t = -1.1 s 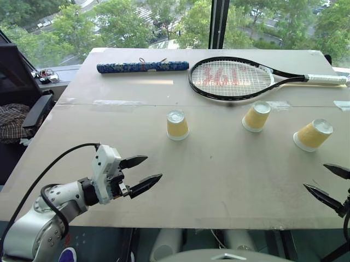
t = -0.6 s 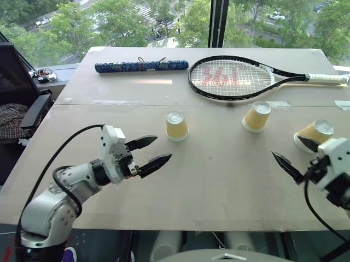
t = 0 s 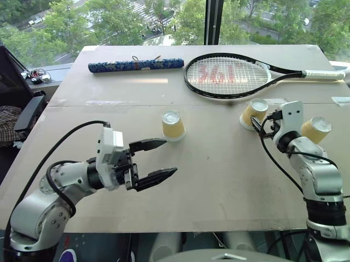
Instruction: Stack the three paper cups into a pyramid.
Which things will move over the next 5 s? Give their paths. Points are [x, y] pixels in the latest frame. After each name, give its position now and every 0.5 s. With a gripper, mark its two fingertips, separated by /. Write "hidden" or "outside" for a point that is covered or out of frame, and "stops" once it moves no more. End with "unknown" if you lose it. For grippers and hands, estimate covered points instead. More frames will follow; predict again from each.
yellow paper cup: [254, 115] [246, 115] [222, 127] [212, 135] [213, 135] [211, 135] stops
yellow paper cup: [313, 133] [311, 132] [311, 132] [311, 134] [311, 134] [309, 133] [297, 134] [242, 136] [235, 139] stops
left gripper: [167, 141]/[178, 169] [159, 144]/[171, 170] [150, 151]/[164, 176] [150, 155]/[161, 181] [156, 149]/[166, 176] [160, 149]/[170, 176] [160, 149]/[169, 177] [159, 151]/[167, 179] [157, 154]/[166, 182] [160, 140]/[169, 163] [162, 126]/[173, 144]
right gripper: [269, 114]/[251, 117] [257, 108]/[241, 113] [231, 116]/[219, 132] [240, 119]/[224, 139] [311, 97]/[284, 113] [320, 120]/[301, 125] [307, 122]/[291, 129] [249, 120]/[235, 135] [242, 124]/[230, 140] [249, 128]/[236, 150] [257, 131]/[242, 160]

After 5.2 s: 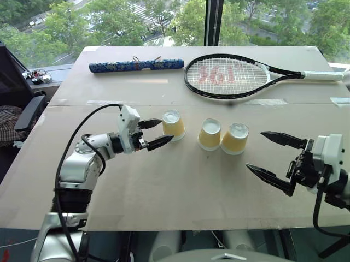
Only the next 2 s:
yellow paper cup: [173, 126] [176, 123] [198, 92] [218, 99] [233, 116]
left gripper: [162, 121]/[174, 136] [170, 115]/[182, 124] [194, 83]/[206, 91] [217, 89]/[228, 99] [235, 104]/[243, 117]
right gripper: [260, 133]/[245, 164] [265, 140]/[248, 172] [282, 144]/[261, 173] [294, 142]/[274, 169] [301, 139]/[283, 164]

